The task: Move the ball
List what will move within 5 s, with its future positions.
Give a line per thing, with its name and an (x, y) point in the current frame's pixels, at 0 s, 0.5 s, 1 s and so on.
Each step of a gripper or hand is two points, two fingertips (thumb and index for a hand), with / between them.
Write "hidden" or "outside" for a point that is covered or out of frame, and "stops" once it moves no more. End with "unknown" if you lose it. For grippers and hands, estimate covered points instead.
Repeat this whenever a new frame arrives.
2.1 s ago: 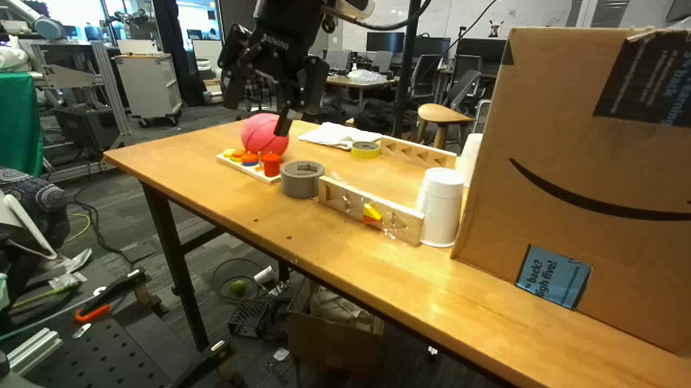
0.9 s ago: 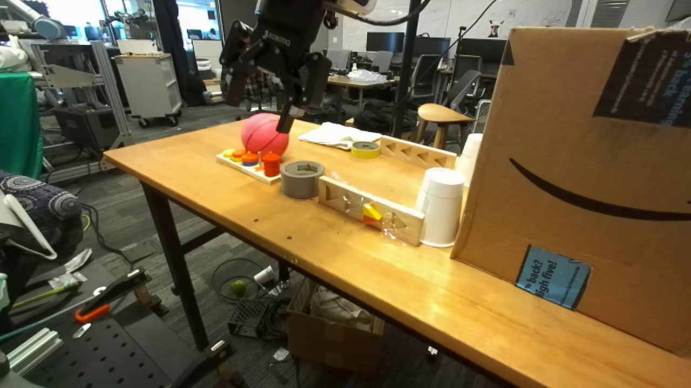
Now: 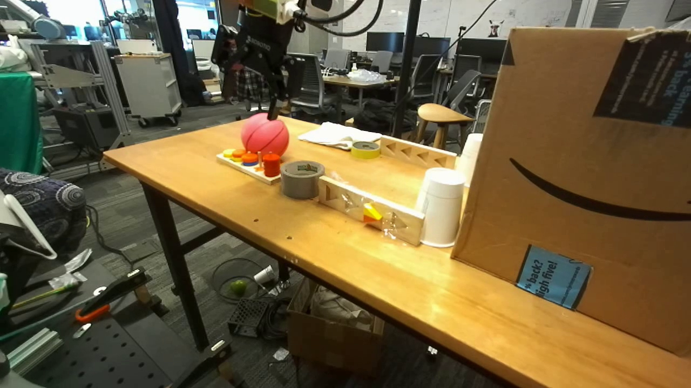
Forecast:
pink toy basketball: (265, 136) (265, 136) (265, 136) (265, 136) (265, 136) (265, 136) (266, 137) (289, 141) (326, 149) (347, 158) (359, 171)
human hand: outside outside outside (14, 106)/(24, 108) (48, 119)/(59, 120) (52, 137)/(65, 139) (19, 125)/(31, 131) outside outside outside outside
gripper: (271, 119)/(229, 99) (246, 103)/(207, 85) (220, 94)/(178, 84) (192, 92)/(148, 85) (192, 95)/(151, 89) (209, 101)/(172, 95) (239, 119)/(205, 114) (306, 101)/(272, 102) (356, 64)/(318, 71) (296, 121)/(260, 122) (288, 135)/(252, 136)

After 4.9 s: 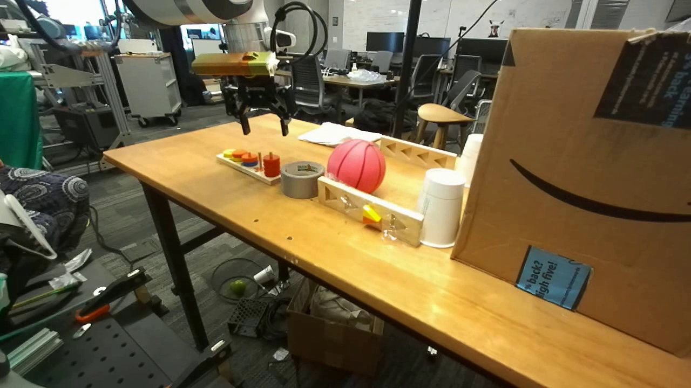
pink toy basketball: (356, 167) (365, 181) (360, 178) (354, 178) (351, 177) (365, 174) (380, 171) (391, 174) (361, 182) stops
plastic-wrapped wooden shape board: (368, 211) (352, 224) stops
gripper: (285, 134)/(249, 133) (306, 142)/(271, 144) (323, 145)/(287, 147) (334, 150)/(298, 152) (332, 155)/(296, 158) (335, 165)/(300, 167) (392, 141)/(355, 148) (418, 106)/(380, 122) (384, 140)/(345, 155) (369, 98)/(328, 127) (317, 139)/(278, 156)

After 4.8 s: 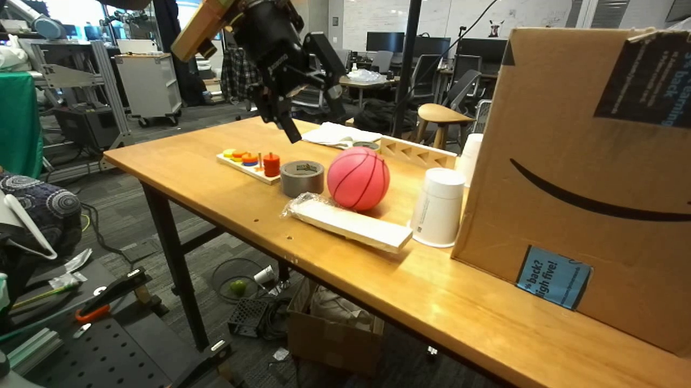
pink toy basketball: (358, 179) (357, 179) (359, 180) (365, 179) (378, 176) (380, 174) (349, 178) (359, 178) (362, 180) (358, 178) (354, 175)
gray duct tape roll: (302, 179) (302, 179) (302, 179) (307, 177) (316, 174) stops
gripper: (340, 115)/(299, 139) (301, 162)/(262, 171) (295, 180)/(256, 181) (315, 182)/(276, 182) (357, 140)/(320, 148) (367, 87)/(329, 102) (355, 121)/(316, 134) (351, 116)/(311, 132) (337, 132)/(298, 148) (332, 152)/(292, 166) (321, 168)/(282, 179)

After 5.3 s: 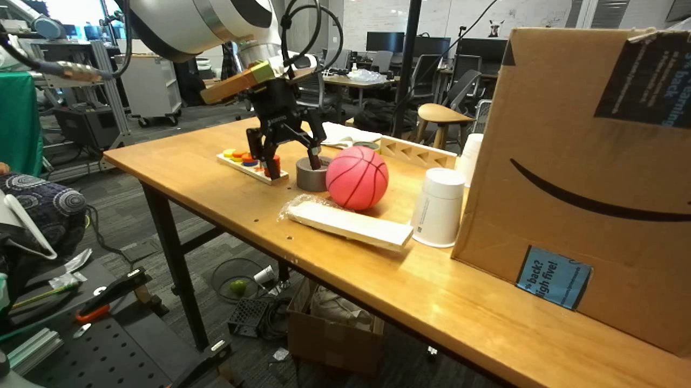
pink toy basketball: (356, 178) (362, 179) (392, 177) (373, 176) (342, 182) (332, 185) (329, 179) (338, 168) (355, 166) (359, 165) (343, 164)
gripper: (316, 168)/(278, 178) (325, 171)/(288, 180) (382, 116)/(344, 133) (391, 121)/(351, 136) (350, 177)/(312, 178) (333, 189)/(296, 186) (329, 186)/(291, 182) (336, 127)/(301, 128) (347, 118)/(313, 118) (337, 139)/(303, 139) (302, 166)/(268, 160)

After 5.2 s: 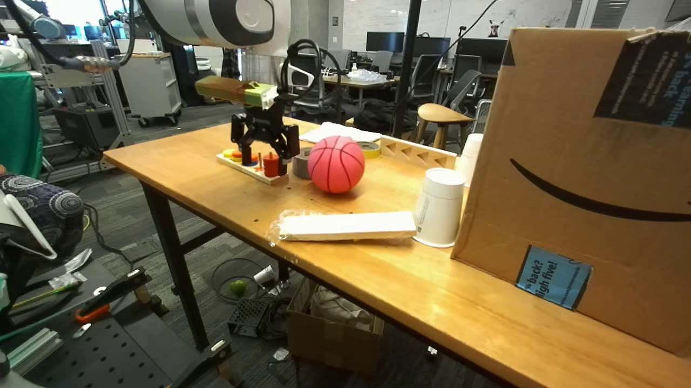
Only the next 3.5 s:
pink toy basketball: (336, 164) (347, 165) (357, 165) (344, 165) (381, 170) (418, 174) (442, 171) (457, 166)
gripper: (282, 174)/(249, 165) (264, 180)/(230, 169) (277, 168)/(242, 160) (300, 157)/(264, 150) (364, 148)/(327, 145) (443, 83)/(397, 94) (383, 108)/(340, 118) (337, 127)/(297, 133)

